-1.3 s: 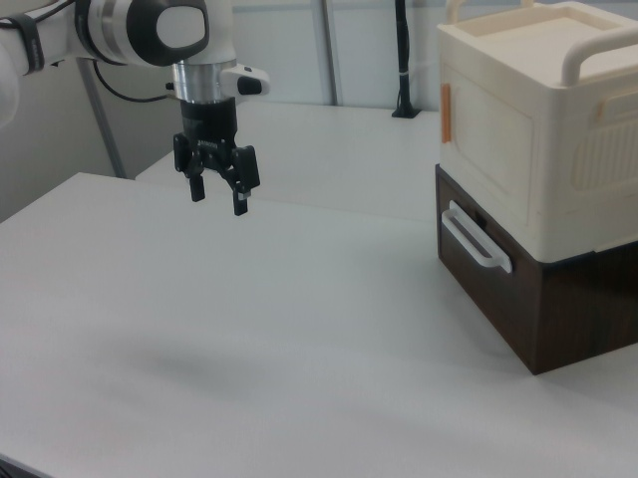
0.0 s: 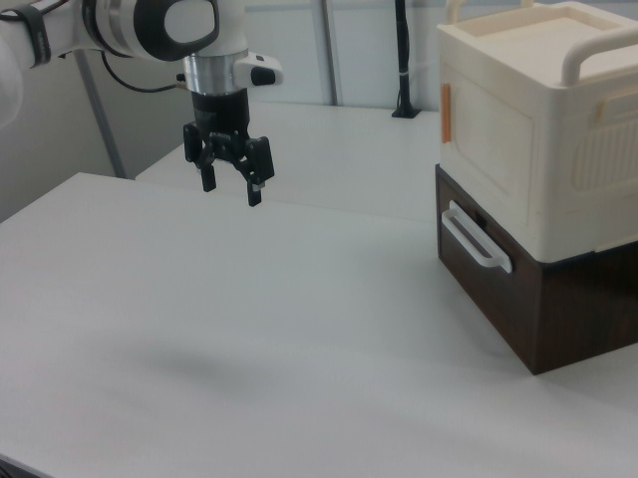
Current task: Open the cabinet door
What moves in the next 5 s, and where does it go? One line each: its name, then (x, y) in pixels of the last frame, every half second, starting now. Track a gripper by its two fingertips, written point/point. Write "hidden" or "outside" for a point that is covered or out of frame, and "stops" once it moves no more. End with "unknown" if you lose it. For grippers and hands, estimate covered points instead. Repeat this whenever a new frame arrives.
gripper: (255, 204)/(213, 191) (305, 146)/(272, 131) (372, 128)/(344, 107) (424, 122)/(396, 99) (449, 111)/(420, 91) (459, 115)/(429, 99) (461, 115)/(433, 100) (457, 107)/(429, 93) (455, 117)/(434, 108) (452, 117)/(443, 113) (448, 116)/(442, 113)

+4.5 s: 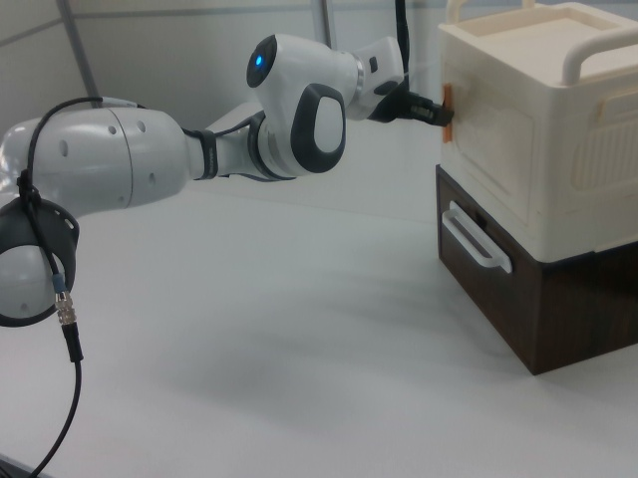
cream cabinet door with orange handle: (483, 139) (483, 139) (483, 139) (480, 142) (473, 145) (458, 152) (442, 159) (441, 160) stops
gripper: (452, 117)/(443, 113) (448, 116)/(442, 113) (447, 116)/(442, 113) (436, 120)/(430, 118) (425, 126)/(415, 120) (410, 137)/(397, 129) (370, 162)/(353, 154) (339, 191)/(298, 172) (306, 203)/(261, 184) (285, 212)/(240, 193) (274, 195)/(228, 179)

